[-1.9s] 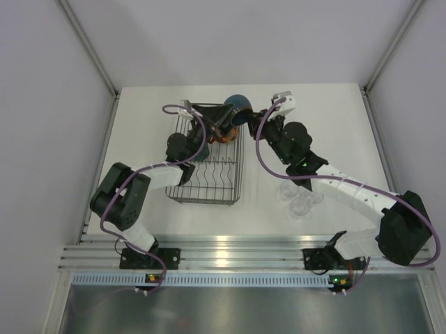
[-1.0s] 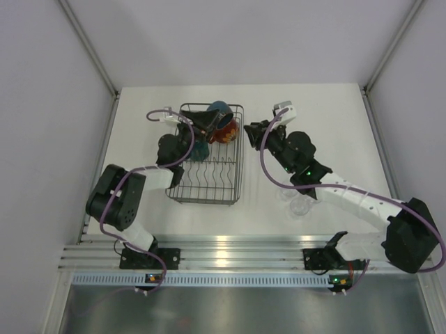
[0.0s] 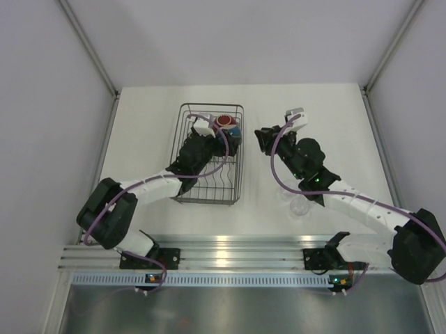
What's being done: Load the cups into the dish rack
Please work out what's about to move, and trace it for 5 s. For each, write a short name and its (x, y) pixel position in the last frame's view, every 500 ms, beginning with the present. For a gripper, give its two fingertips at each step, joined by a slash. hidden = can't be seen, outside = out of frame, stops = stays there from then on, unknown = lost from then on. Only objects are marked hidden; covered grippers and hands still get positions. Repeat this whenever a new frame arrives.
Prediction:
blue mug: (231, 136) (229, 142) (229, 145) (229, 145) (229, 147) stops
robot's left gripper: (219, 134)/(238, 137) (216, 139)/(236, 141) (216, 138)/(236, 141) (215, 139)/(236, 142) (214, 142)/(236, 145) (212, 144)/(235, 147) (214, 146)/(236, 149) (213, 146)/(236, 149) (213, 146)/(236, 150) (215, 145)/(235, 148) (221, 142)/(231, 144)
robot's right gripper: (256, 129)/(262, 128) (262, 129)/(268, 128) (265, 128)/(271, 127) (265, 129)/(272, 127) (264, 130)/(271, 128) (263, 131)/(271, 129) (255, 121)/(262, 119) (232, 118)/(232, 117) (230, 133)/(230, 133) (226, 138)/(227, 138) (226, 139)/(226, 139)

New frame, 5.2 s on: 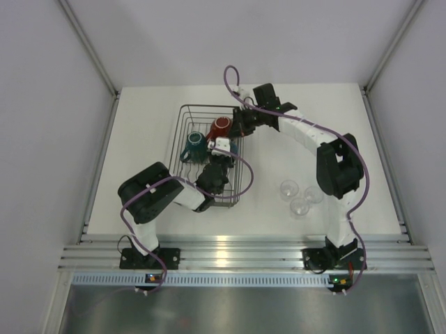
blue mug: (226, 149) (226, 150) (224, 148) (220, 141) (223, 134) (223, 132) (223, 131) (226, 129) (227, 131) stops
robot's left gripper: (224, 142)/(228, 143) (222, 143)/(225, 144) (219, 140)/(223, 140) (209, 133)/(212, 133) (209, 126)/(211, 125) (209, 125)/(210, 124) (209, 125)/(210, 123) (210, 121)/(211, 119) (211, 126)/(212, 124) (210, 133)/(211, 131) (210, 135)/(210, 133)
robot's right gripper: (226, 139)/(226, 139) (232, 144)/(232, 144) (238, 124)/(239, 123) (247, 132)/(248, 132) (245, 134)/(251, 129) (242, 140)/(252, 136) (233, 140)/(243, 136) (229, 143)/(239, 137) (226, 142)/(237, 136) (230, 137)/(239, 132) (233, 130)/(240, 127)

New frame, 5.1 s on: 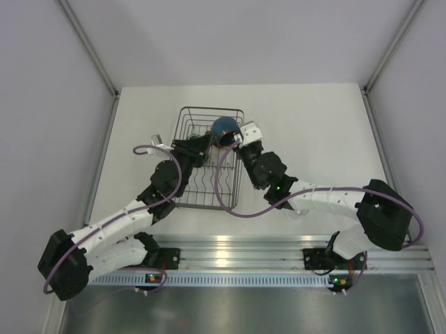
blue mug: (225, 131) (227, 132) (231, 134) (226, 138) (218, 142) (214, 148) (217, 149) (221, 151) (223, 153) stops
robot's left gripper: (211, 137)/(212, 134) (214, 138)/(214, 135) (219, 140)/(219, 138) (213, 148)/(214, 147) (211, 147)/(213, 146) (213, 145)/(215, 144) (222, 146)/(224, 146) (230, 152)/(232, 152) (235, 155)/(236, 156) stops
robot's right gripper: (236, 128)/(240, 126) (240, 125)/(242, 125) (245, 130)/(246, 129) (235, 139)/(239, 137) (229, 143)/(238, 139) (232, 151)/(242, 145) (238, 152)/(248, 147) (242, 154)/(252, 149) stops

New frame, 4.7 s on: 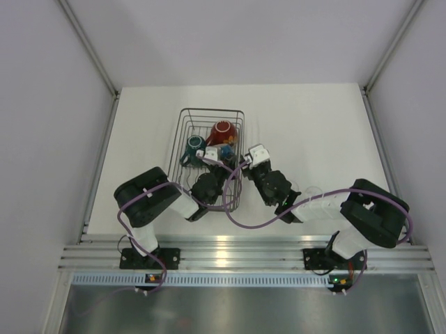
blue mug: (224, 154) (225, 154) (231, 152) (233, 152) (236, 154) (238, 156) (233, 156) (230, 151) (230, 151) (224, 151) (224, 148)
wire dish rack: (208, 159) (208, 160) (211, 160) (215, 161) (219, 163) (222, 164) (222, 164) (222, 159) stops
dark green mug: (194, 150) (195, 150) (198, 150) (201, 152) (203, 154) (205, 157) (205, 156) (205, 151) (205, 150) (201, 149) (200, 148)
robot's left gripper: (234, 157)/(236, 157) (235, 157)/(237, 157) (240, 150)/(242, 150) (242, 151)/(243, 151) (245, 153)/(246, 153) (247, 156)/(248, 156) (246, 152)/(247, 152) (245, 147)/(247, 147) (245, 147)/(256, 146) (240, 150)/(257, 147) (235, 144)/(256, 143)
robot's right gripper: (241, 154)/(252, 149) (241, 155)/(253, 149) (242, 154)/(254, 149) (243, 154)/(256, 149) (245, 154)/(257, 149) (246, 153)/(259, 148) (249, 151)/(262, 147) (249, 151)/(262, 147) (252, 150)/(265, 146) stops

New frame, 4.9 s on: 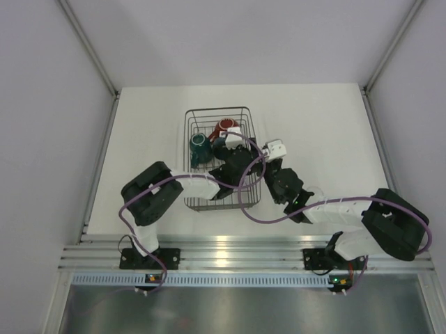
blue mug: (224, 148) (225, 148) (226, 148) (226, 148) (226, 148) hidden hidden hidden (225, 130) (226, 126) (227, 123)
robot's left gripper: (236, 146)/(255, 144) (230, 143)/(253, 145) (230, 149)/(252, 152) (227, 154)/(248, 154) (227, 154)/(248, 152) (229, 150)/(247, 147) (236, 147)/(236, 147) (233, 147)/(233, 147) (239, 135)/(240, 135) (230, 136)/(230, 136) (232, 131)/(232, 131)
robot's right gripper: (250, 150)/(263, 146) (251, 145)/(264, 141) (250, 146)/(264, 141) (248, 150)/(260, 145) (246, 151)/(259, 146) (247, 153)/(259, 147) (248, 153)/(260, 148) (250, 154)/(261, 148) (254, 138)/(266, 132) (265, 130)/(270, 123) (252, 136)/(251, 136)

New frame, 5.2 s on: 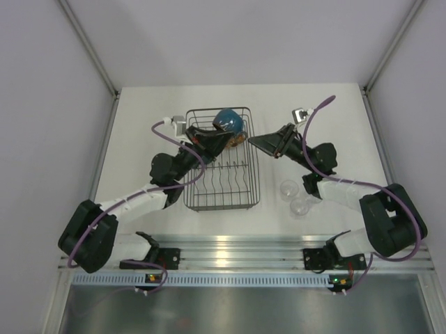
blue mug: (229, 122) (231, 122) (231, 122) (233, 123) (234, 124) (236, 125) (237, 136) (230, 146) (224, 149) stops
red mug: (229, 135) (229, 135) (229, 135) (229, 135) (229, 135) (229, 135) (227, 132) (227, 132) (225, 130) stops
robot's left gripper: (233, 130)/(233, 130) (236, 130)/(236, 130) (236, 129)/(237, 129) (236, 130)/(237, 130) (227, 134)/(235, 139) (224, 150)/(233, 154) (206, 142)/(219, 146) (203, 144)/(218, 147) (201, 147)/(215, 150) stops
robot's right gripper: (251, 137)/(250, 138) (249, 136)/(248, 137) (245, 132)/(244, 133) (246, 132)/(247, 132) (247, 131)/(248, 131) (247, 130)/(249, 130) (246, 139)/(248, 138) (236, 146)/(238, 145) (230, 145)/(232, 144) (228, 142)/(230, 141) (231, 149)/(234, 148)

